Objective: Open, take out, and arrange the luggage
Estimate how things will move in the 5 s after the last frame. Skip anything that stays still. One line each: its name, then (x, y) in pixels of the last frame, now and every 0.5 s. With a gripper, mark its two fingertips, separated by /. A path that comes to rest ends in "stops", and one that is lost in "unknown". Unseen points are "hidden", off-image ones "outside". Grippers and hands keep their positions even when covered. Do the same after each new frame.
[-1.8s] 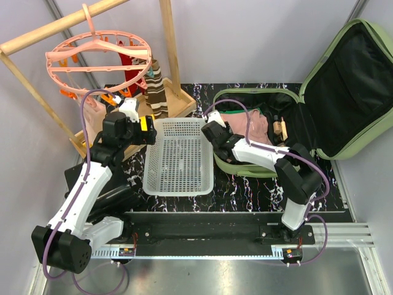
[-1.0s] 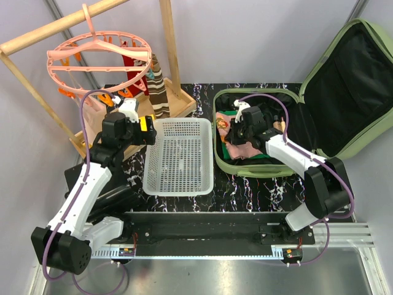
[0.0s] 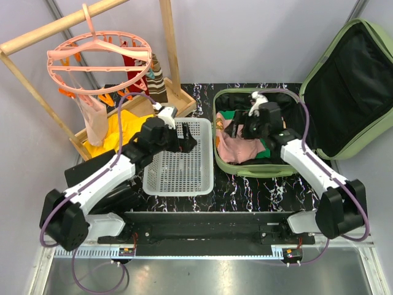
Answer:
pink printed shirt: (239, 139) (239, 139) (239, 139) (240, 137) (245, 129) (243, 124) (209, 142) (191, 157) (185, 165) (183, 166) (181, 167)
robot's left gripper: (178, 139)/(196, 141) (185, 135)/(203, 137) (183, 139)/(201, 141) (182, 142)/(200, 144) (179, 143)/(198, 145) (170, 133)/(188, 134) (145, 127)/(162, 127) (137, 124)/(157, 126) stops
robot's right gripper: (226, 131)/(241, 131) (252, 127)/(268, 130) (246, 127)/(260, 127) (243, 130)/(253, 131) (248, 125)/(248, 125) (247, 109)/(247, 109) (214, 121)/(214, 121) (186, 143)/(186, 143) (188, 148)/(188, 148) (181, 152)/(181, 152) (177, 154)/(193, 153)

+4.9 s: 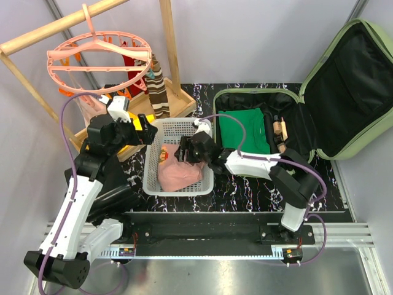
robot's left gripper: (136, 126)/(156, 128) (134, 127)/(155, 128) (134, 130)/(155, 132) (133, 130)/(154, 132) (134, 131)/(156, 133) (134, 131)/(156, 134) (134, 132)/(156, 135) (134, 132)/(156, 135) stops
robot's right gripper: (176, 154)/(189, 154) (180, 157)/(196, 149) (187, 170)/(199, 158) (193, 166)/(193, 165) (191, 182)/(191, 182) (180, 177)/(190, 172) (184, 169)/(187, 167) (195, 171)/(198, 170) (188, 161)/(191, 160) (186, 164)/(196, 158) (222, 119)/(236, 118)

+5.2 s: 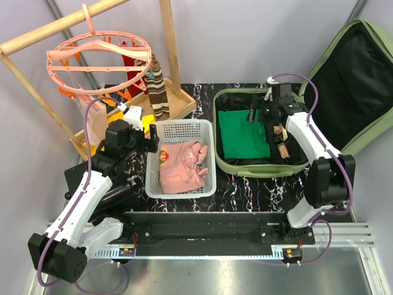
green folded shirt: (244, 134) (244, 134) (244, 134) (244, 134) (244, 134) (245, 133) (247, 128) (257, 124) (230, 119) (198, 138) (176, 151)
robot's left gripper: (137, 135)/(158, 138) (141, 133)/(162, 136) (141, 133)/(162, 136) (141, 133)/(162, 137) (141, 133)/(162, 137) (141, 132)/(161, 136) (142, 132)/(162, 136) (143, 131)/(163, 135) (142, 130)/(162, 134) (134, 130)/(156, 132) (130, 128)/(153, 131)
robot's right gripper: (247, 120)/(262, 122) (258, 126)/(271, 128) (257, 128)/(266, 128) (255, 130)/(262, 130) (259, 130)/(261, 130) (260, 126)/(260, 126) (260, 114)/(260, 114) (258, 102)/(258, 102) (235, 97)/(235, 97) (195, 116)/(195, 116) (172, 132)/(172, 132)

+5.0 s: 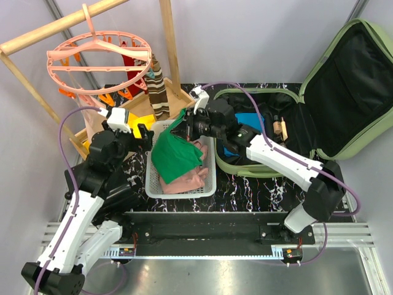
green folded shirt: (176, 152) (176, 161) (179, 164) (182, 166) (182, 166) (182, 166) (182, 166) (182, 166) (181, 166) (178, 168) (181, 169)
robot's left gripper: (130, 128)/(153, 131) (130, 129)/(152, 131) (130, 130)/(153, 132) (133, 131)/(155, 133) (135, 132)/(156, 134) stops
robot's right gripper: (172, 132)/(172, 132) (169, 142)/(169, 142) (173, 146)/(173, 146) (180, 158)/(197, 154) (188, 174)/(203, 163) (188, 173)/(202, 160) (190, 172)/(202, 159) (193, 168)/(204, 154) (191, 165)/(197, 157) (184, 170)/(184, 170) (186, 179)/(200, 177)

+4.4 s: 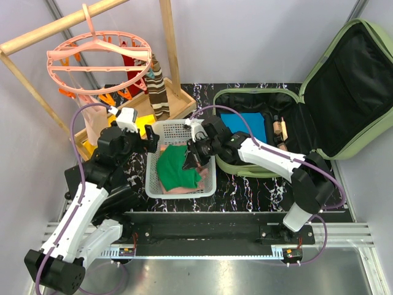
green folded shirt: (178, 168) (181, 169) (183, 171) (185, 172) (186, 171) (186, 171) (186, 171) (186, 171) (186, 171) (185, 168) (185, 167)
robot's left gripper: (137, 133)/(158, 135) (137, 132)/(158, 135) (155, 138)/(174, 143) (160, 141)/(179, 142) (161, 146)/(175, 145) (162, 149)/(172, 149) (160, 150)/(167, 150) (164, 153)/(166, 153) (161, 151)/(161, 151) (155, 151)/(155, 151) (154, 147)/(156, 147)
robot's right gripper: (184, 168)/(184, 168) (188, 181)/(200, 180) (188, 169)/(205, 168) (185, 156)/(199, 154) (191, 156)/(197, 155) (192, 156)/(197, 155) (192, 156)/(197, 155) (193, 156)/(197, 155) (193, 156)/(197, 155) (191, 154)/(195, 153) (183, 152)/(198, 147)

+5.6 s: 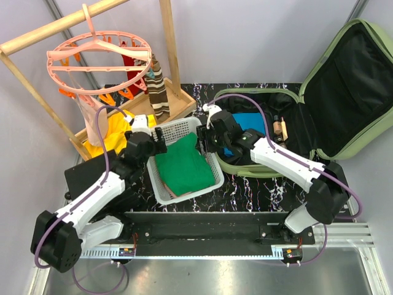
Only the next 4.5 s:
pink printed shirt: (184, 170) (184, 170) (184, 170) (184, 167) (184, 164) (185, 161) (187, 161) hidden hidden hidden
white perforated plastic basket: (184, 160) (184, 160) (184, 160) (184, 157) (185, 154) (186, 152) (187, 154) stops
robot's left gripper: (145, 141)/(163, 139) (140, 150)/(156, 146) (149, 156)/(156, 155) (155, 145)/(159, 145) (152, 139)/(170, 140) (160, 127)/(179, 129) (156, 139)/(177, 140) (153, 134)/(174, 134) (206, 117)/(226, 123) (231, 122)/(249, 128)
robot's right gripper: (197, 147)/(207, 144) (229, 130)/(241, 129) (251, 128)/(262, 129) (250, 131)/(261, 132) (256, 133)/(269, 136) (256, 130)/(267, 132) (257, 129)/(268, 131) (261, 130)/(272, 131) (262, 132)/(271, 132) (263, 133)/(264, 133)

